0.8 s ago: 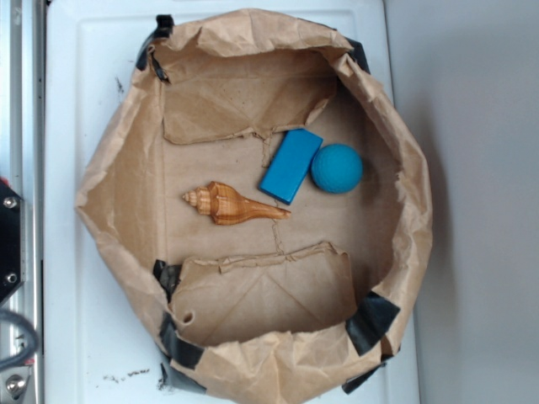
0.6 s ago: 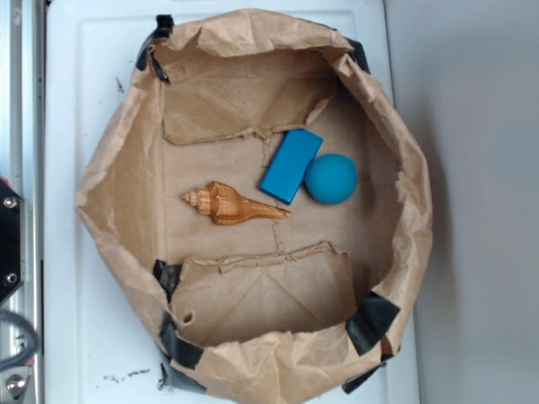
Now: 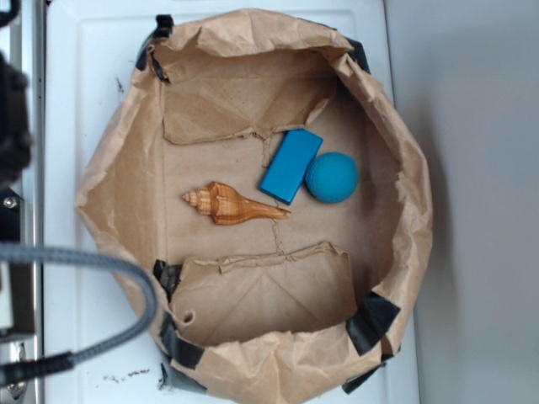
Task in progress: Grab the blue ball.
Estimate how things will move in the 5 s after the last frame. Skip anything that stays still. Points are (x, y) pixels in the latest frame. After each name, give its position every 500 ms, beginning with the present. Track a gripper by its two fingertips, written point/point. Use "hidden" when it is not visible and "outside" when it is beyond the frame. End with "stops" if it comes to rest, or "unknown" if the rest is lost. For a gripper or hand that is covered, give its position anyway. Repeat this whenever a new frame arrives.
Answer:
black robot gripper: outside outside (217, 183)/(295, 204) (214, 160)/(292, 180) (269, 175)/(339, 195) (306, 171)/(370, 189) (304, 136)/(369, 150) (303, 103)/(369, 115) (319, 119)/(383, 132) (322, 145)/(382, 159) (322, 147)/(380, 163)

